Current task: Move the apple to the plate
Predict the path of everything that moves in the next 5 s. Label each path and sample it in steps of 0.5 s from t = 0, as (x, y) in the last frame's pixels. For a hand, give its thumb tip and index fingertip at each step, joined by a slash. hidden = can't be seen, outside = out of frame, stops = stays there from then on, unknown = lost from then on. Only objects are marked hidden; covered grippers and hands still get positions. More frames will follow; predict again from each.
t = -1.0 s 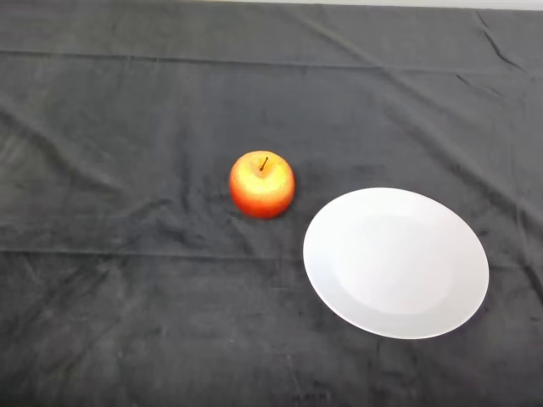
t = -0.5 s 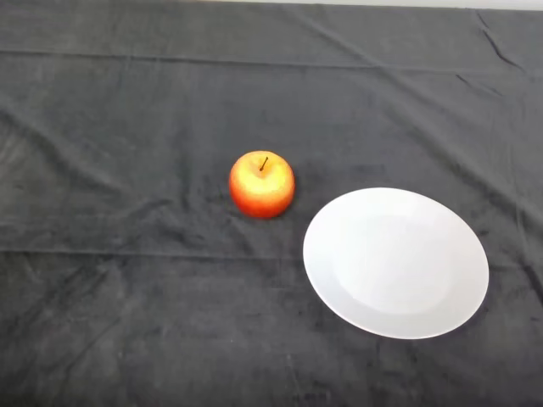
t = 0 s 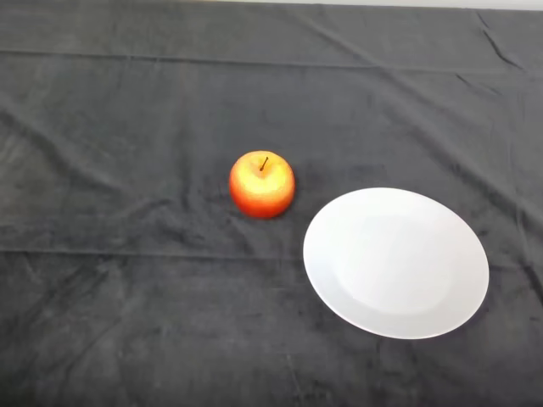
red and yellow apple: (261, 184) (261, 184) (261, 184) (261, 184) (261, 184) (261, 184) (261, 184) (261, 184) (261, 184) (267, 186) (280, 205)
black robot hand: outside outside outside (48, 216)/(0, 131) (117, 235)/(5, 123) (171, 220)/(86, 95) (215, 226)/(160, 92) (254, 246)/(221, 106) (269, 263)/(253, 124) (282, 252)/(280, 108) (280, 242)/(307, 171)

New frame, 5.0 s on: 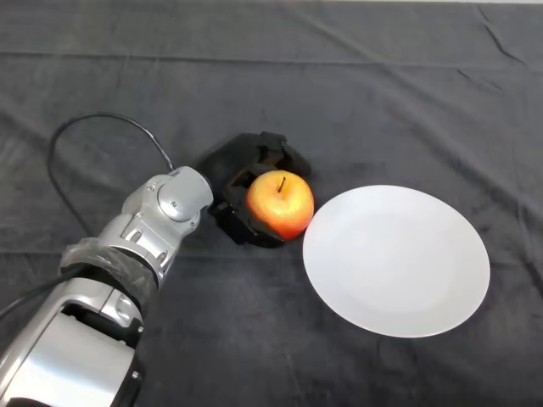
red and yellow apple: (280, 205) (280, 200) (295, 163) (362, 194) (378, 224) (373, 229) stops
black robot hand: (280, 242)/(307, 171) (278, 237)/(309, 167) (294, 203)/(326, 129) (350, 234)/(400, 167) (358, 262)/(422, 203) (344, 282)/(430, 173) (303, 246)/(370, 104) (257, 200)/(291, 36) (191, 215)/(182, 52) (138, 203)/(77, 46) (91, 211)/(0, 78)

